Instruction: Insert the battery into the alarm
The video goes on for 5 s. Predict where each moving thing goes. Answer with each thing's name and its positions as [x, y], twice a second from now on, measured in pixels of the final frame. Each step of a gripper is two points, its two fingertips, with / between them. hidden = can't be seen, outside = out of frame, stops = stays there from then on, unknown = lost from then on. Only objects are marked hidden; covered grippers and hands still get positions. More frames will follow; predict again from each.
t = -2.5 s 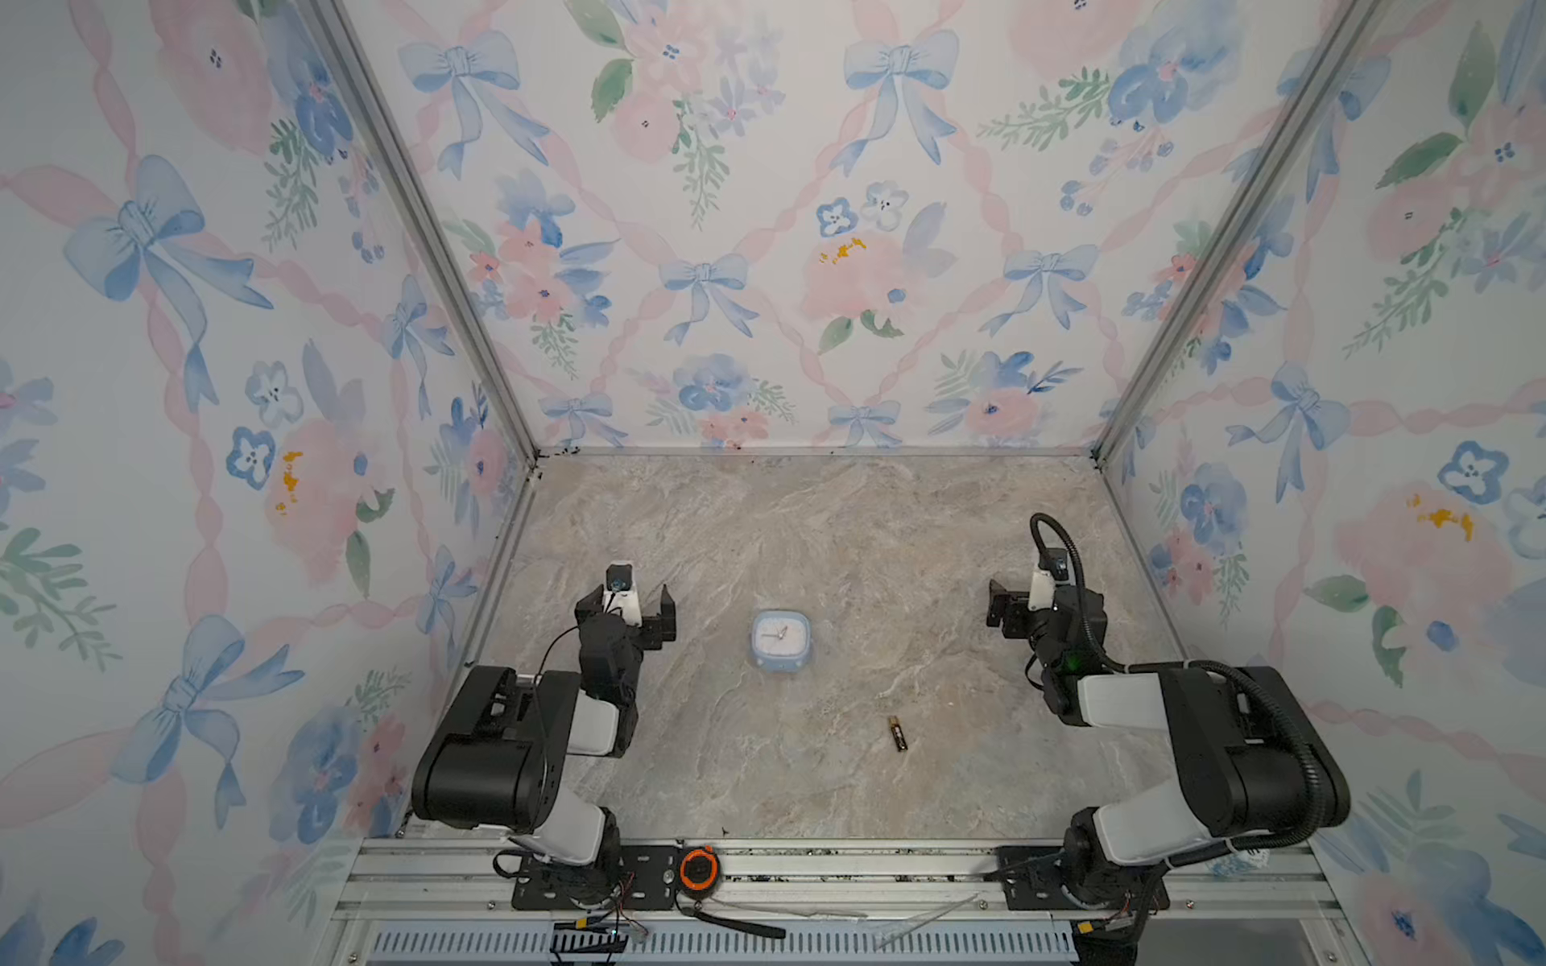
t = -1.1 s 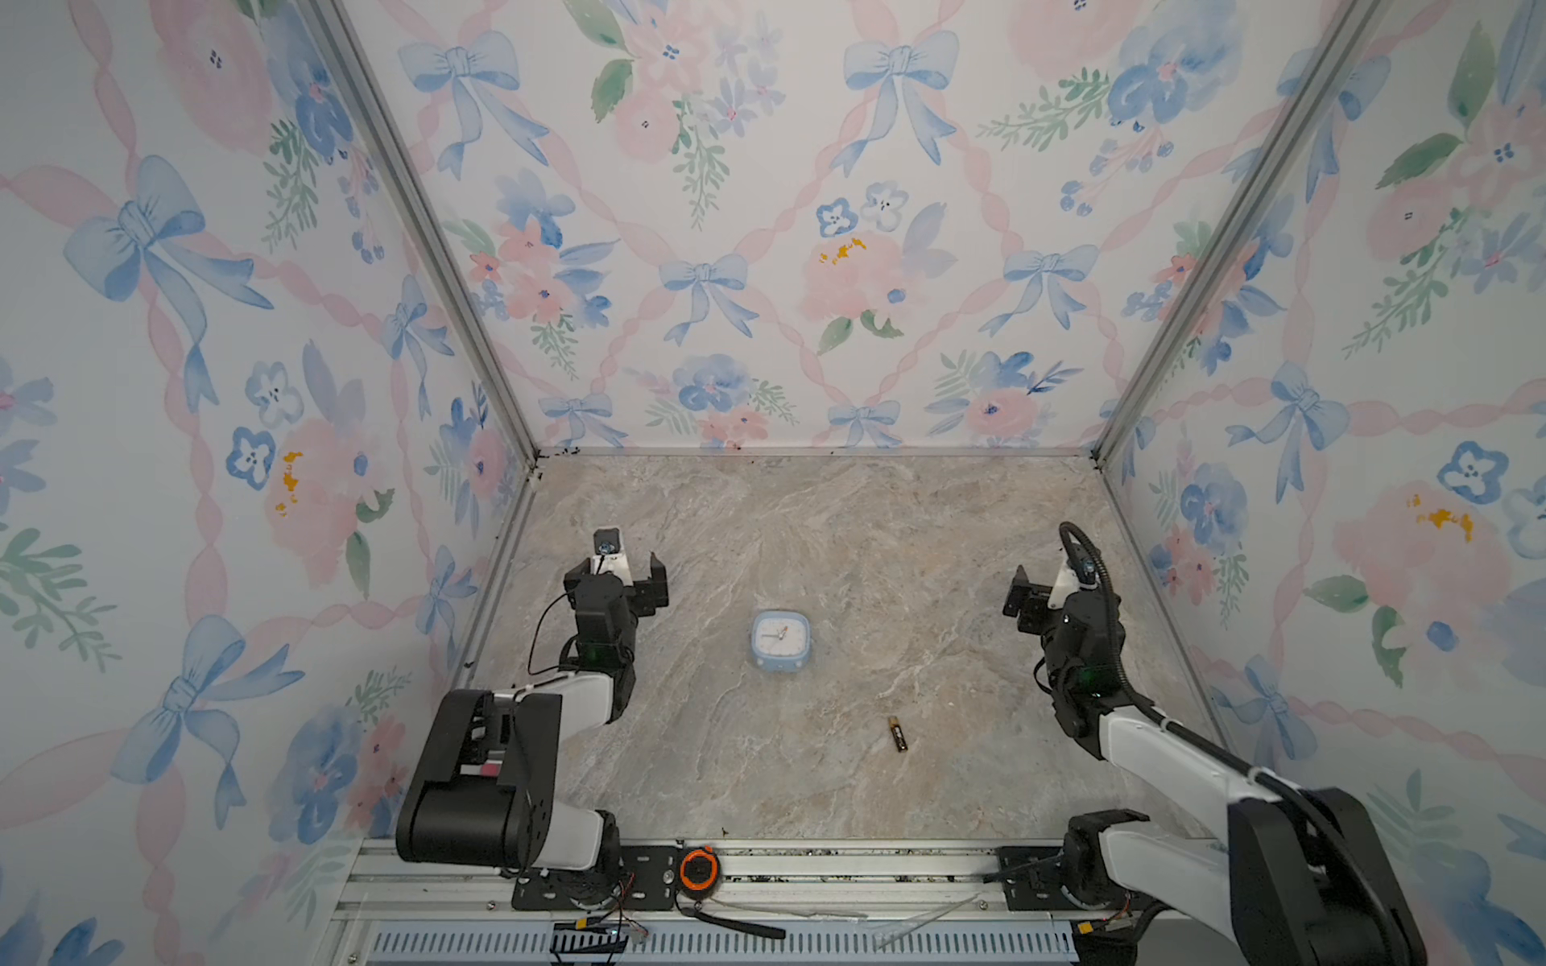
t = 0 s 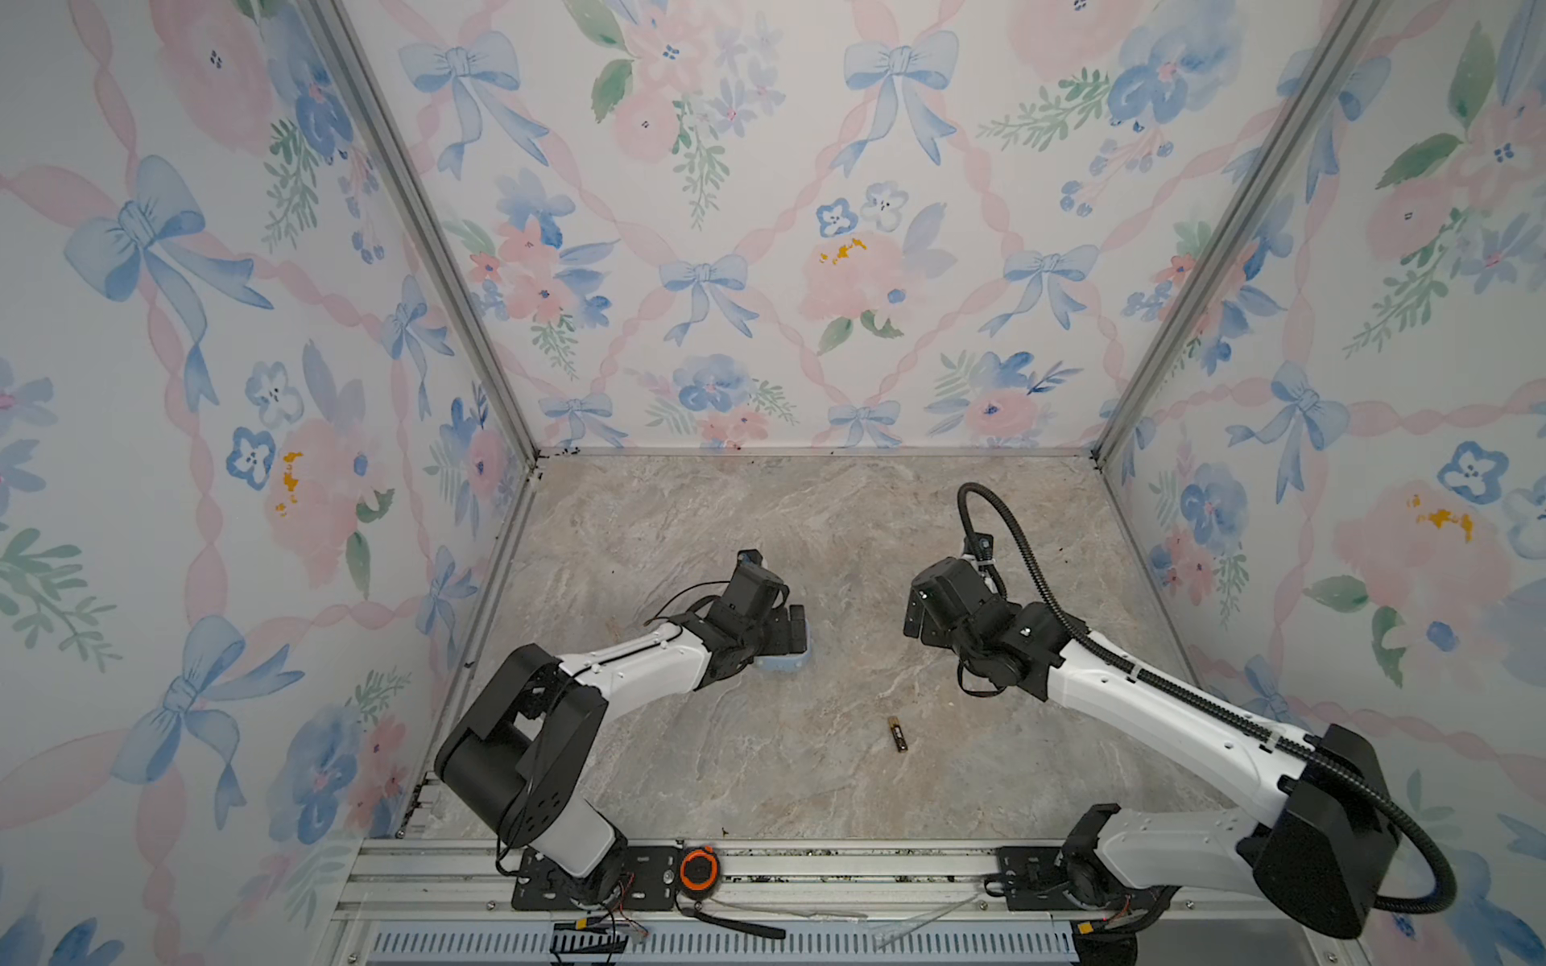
light blue alarm clock: [780, 640] [790, 642] [809, 641] [816, 638] hidden hidden hidden hidden hidden [783, 618] [776, 618]
robot's left gripper: [747, 624]/[802, 621] [760, 646]/[815, 643] [801, 664]/[858, 671] [796, 616]/[849, 644] [805, 605]/[853, 640] [801, 613]/[846, 648] [802, 612]/[836, 639] [795, 617]/[826, 642] [803, 615]/[818, 626] [793, 604]/[825, 628] [722, 564]/[749, 564]
robot's right gripper: [918, 601]/[985, 612] [920, 602]/[986, 615] [921, 605]/[985, 621] [936, 607]/[997, 630] [939, 609]/[999, 633] [938, 608]/[996, 632] [936, 609]/[995, 633] [936, 610]/[995, 633] [938, 607]/[997, 631] [923, 608]/[981, 628] [828, 614]/[879, 624]

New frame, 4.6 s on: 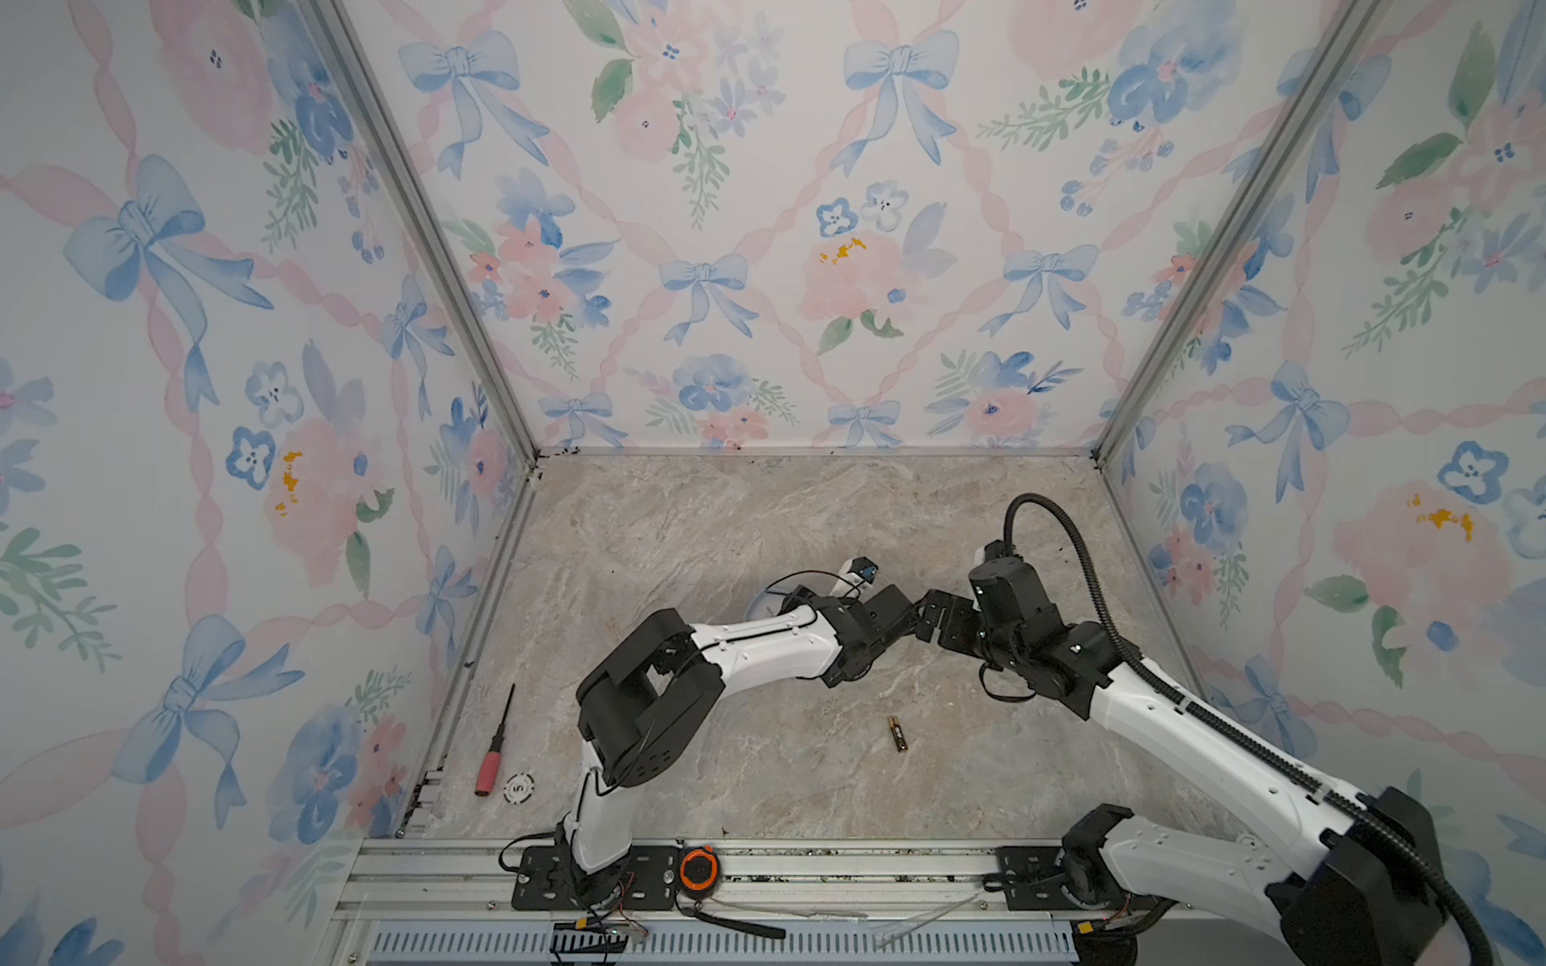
light blue alarm clock: [783, 618] [775, 618] [775, 618] [775, 621] [776, 621] [789, 620] [814, 618] hidden hidden hidden hidden
robot's left gripper: [790, 598]/[825, 622] [715, 572]/[741, 570] [741, 594]/[764, 589] [747, 605]/[766, 600] [746, 602]/[765, 597] [733, 595]/[758, 587] [718, 608]/[744, 600] [696, 644]/[722, 632] [686, 662]/[712, 649] [672, 672]/[703, 655] [667, 672]/[700, 652]
robot's right gripper: [914, 608]/[971, 625] [820, 616]/[869, 627] [786, 616]/[822, 633] [775, 607]/[801, 626] [780, 605]/[795, 617] [793, 609]/[809, 618] [834, 605]/[859, 601] [864, 623]/[881, 608] [840, 633]/[854, 616] [830, 645]/[851, 622] [820, 659]/[847, 633]

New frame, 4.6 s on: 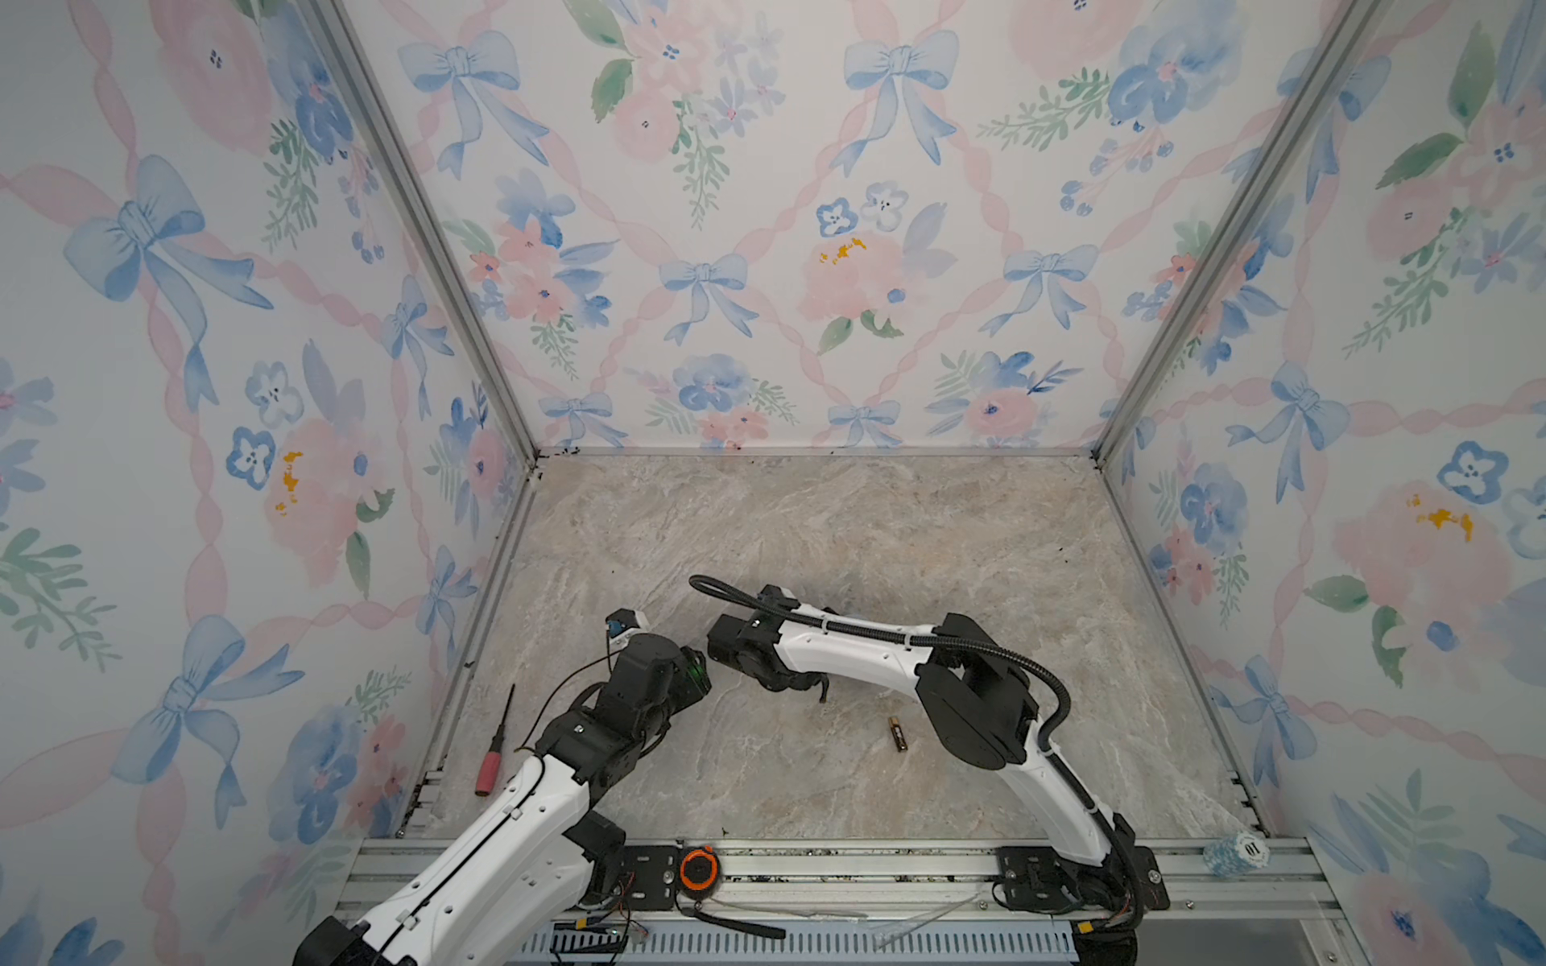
light blue alarm clock: hidden hidden [848, 652] [847, 662] [846, 674] [846, 686] stops
small white battery cover: hidden hidden [838, 654] [840, 666] [843, 681] [846, 696] stops
robot's left gripper: [670, 672]/[702, 654] [667, 671]/[700, 652] [692, 650]/[722, 636] [811, 606]/[827, 604] [802, 641]/[815, 639] [794, 669]/[810, 668] [808, 614]/[835, 613] [832, 625]/[853, 625] [815, 639]/[835, 639] [832, 630]/[850, 630] [822, 651]/[838, 651]
robot's right gripper: [828, 648]/[851, 624] [817, 660]/[845, 634] [849, 633]/[875, 623] [915, 665]/[919, 666] [880, 661]/[885, 662] [835, 633]/[845, 635] [862, 661]/[897, 663] [858, 704]/[885, 700] [856, 686]/[885, 681] [864, 724]/[898, 714] [873, 688]/[904, 683]

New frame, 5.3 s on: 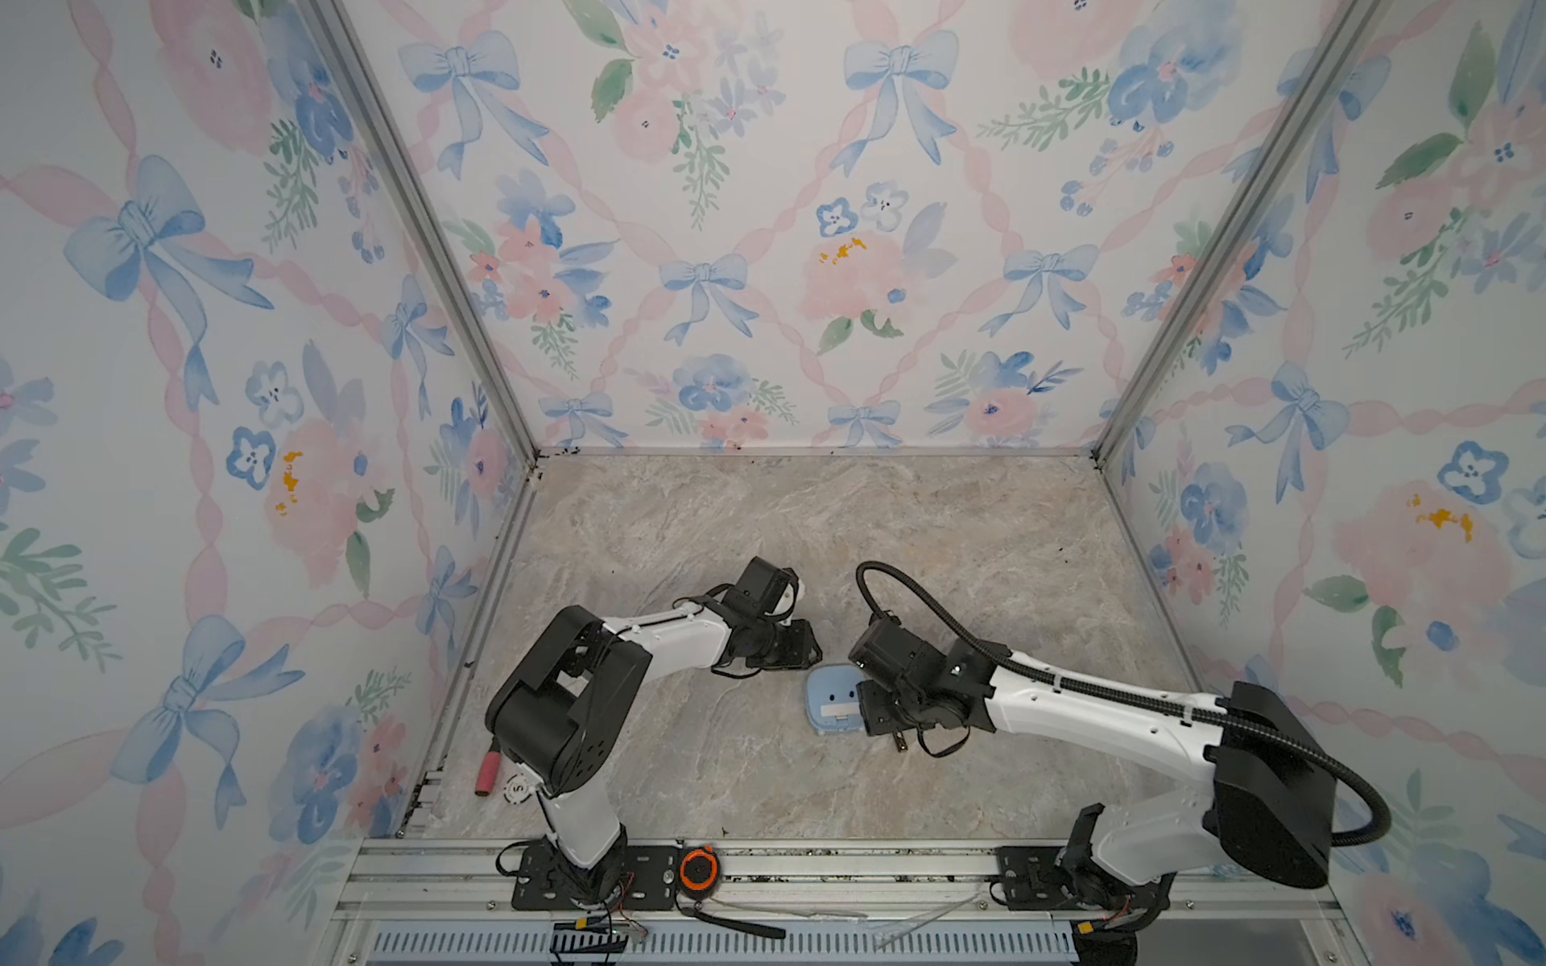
light blue alarm clock: [836, 698] [834, 693] [828, 683] [820, 671] [814, 667] [812, 667] [812, 667] [812, 667] [807, 664] stops
small white battery cover: [838, 708] [840, 702] [838, 691] [833, 675] [829, 671] [826, 674] [826, 674] [826, 674] [821, 669] [815, 667] [810, 663]
robot's left gripper: [805, 655]/[822, 655] [811, 646]/[827, 645] [812, 648]/[828, 647] [774, 675]/[793, 671] [750, 652]/[774, 644] [738, 657]/[763, 648] [741, 665]/[768, 655] [750, 668]/[777, 657] [756, 663]/[788, 648] [769, 664]/[795, 647] [774, 664]/[791, 650]
robot's right gripper: [863, 709]/[900, 701] [850, 741]/[884, 730] [851, 694]/[884, 686] [843, 673]/[874, 666] [838, 660]/[886, 660] [828, 648]/[873, 661] [815, 648]/[859, 663] [817, 649]/[852, 663] [816, 646]/[845, 660] [809, 645]/[836, 659] [800, 641]/[826, 655]

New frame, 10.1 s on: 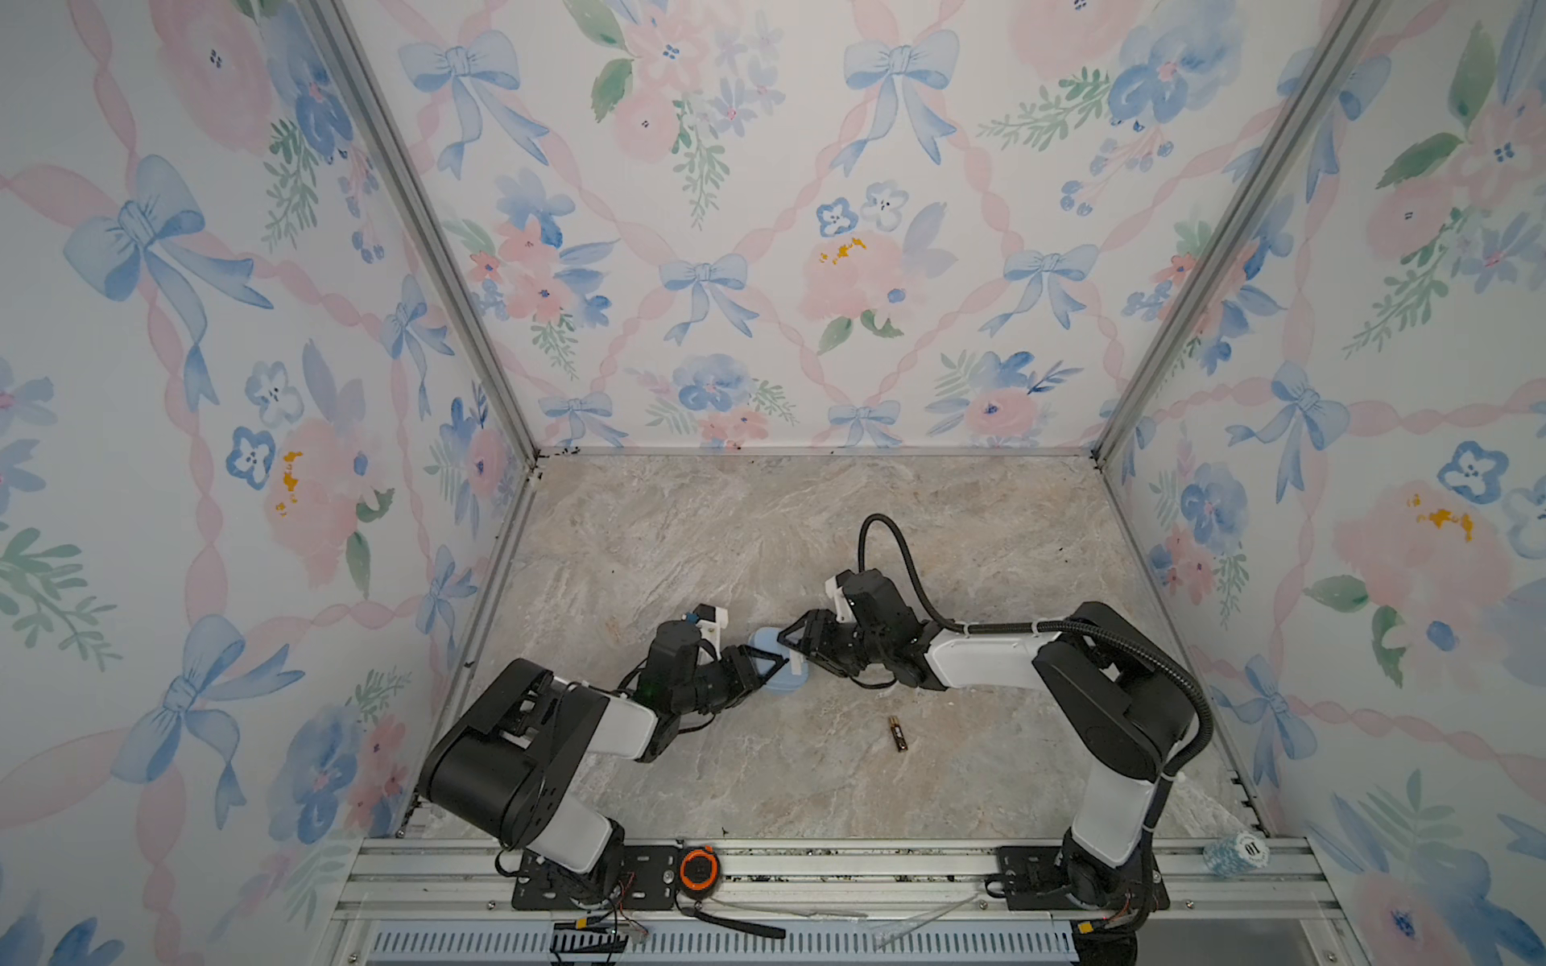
small white battery cover: [797, 659] [797, 657] [797, 657] [797, 657] [797, 657] [797, 656] [797, 655] [795, 653] [829, 671] [858, 676] [860, 674]
robot's right gripper: [779, 639]/[800, 653] [792, 621]/[816, 633] [787, 642]/[808, 653] [787, 644]/[807, 654] [787, 646]/[806, 657] [788, 648]/[805, 657] [791, 650]/[802, 656] [800, 653]/[801, 654] [811, 651]/[812, 651] [862, 658]/[892, 664] [846, 677]/[878, 675]

